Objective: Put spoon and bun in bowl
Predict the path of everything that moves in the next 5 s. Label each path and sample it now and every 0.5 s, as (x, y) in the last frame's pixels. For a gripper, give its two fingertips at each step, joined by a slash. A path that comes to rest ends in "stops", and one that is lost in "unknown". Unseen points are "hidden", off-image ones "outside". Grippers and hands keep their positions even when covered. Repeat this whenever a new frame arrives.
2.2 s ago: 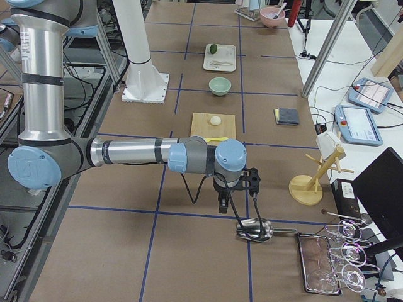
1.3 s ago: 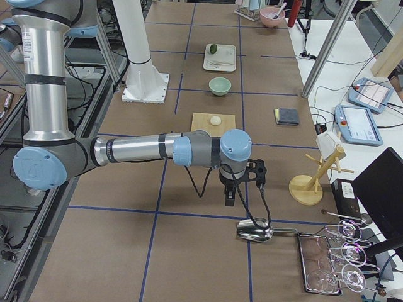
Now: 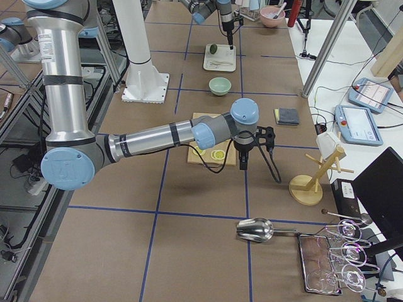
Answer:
white spoon: (220, 64) (220, 64) (220, 64) (220, 64) (224, 61) (229, 58) (233, 55) (233, 59) (232, 63) (231, 67) (230, 72)
left gripper: (243, 170)/(243, 165) (239, 157)/(240, 153) (238, 154)/(239, 149) (237, 151)/(238, 147) (233, 144)/(233, 139) (227, 135)/(228, 130) (222, 127)/(223, 123) (219, 126)/(219, 122) (215, 125)/(216, 121) (213, 124)/(213, 119) (214, 120)/(215, 116)
right gripper: (232, 50)/(231, 47) (226, 63)/(226, 60) (225, 65)/(225, 62) (224, 64)/(224, 62) (228, 62)/(228, 60) (232, 59)/(232, 57) (235, 57)/(235, 55) (235, 61)/(235, 59) (235, 65)/(235, 63) (234, 69)/(234, 67) (232, 75)/(232, 72)

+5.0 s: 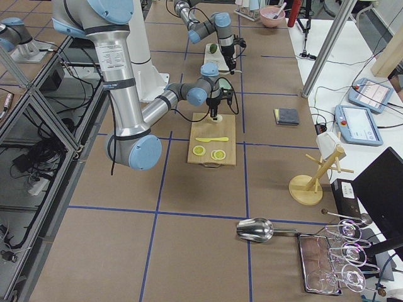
white spoon: (230, 72) hidden hidden (225, 84) stops
round white bun: (217, 118) (220, 113) (222, 105) (224, 96) (224, 83) (222, 85) (220, 89) stops
left gripper: (214, 121)/(215, 116) (217, 115)/(217, 111) (219, 106)/(220, 103) (222, 97)/(222, 94) (222, 86)/(222, 82) (220, 83)/(220, 79) (219, 81)/(219, 78) (224, 86)/(224, 83) (235, 95)/(235, 92) (239, 136)/(239, 132) (241, 182)/(241, 177)
right gripper: (232, 74)/(232, 72) (230, 80)/(230, 77) (233, 69)/(233, 67) (237, 56)/(237, 54) (241, 38)/(241, 35) outside outside outside outside outside outside

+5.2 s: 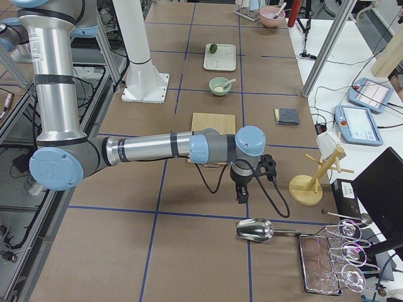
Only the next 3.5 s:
left gripper: (242, 204)/(242, 199) (240, 209)/(240, 204) stops

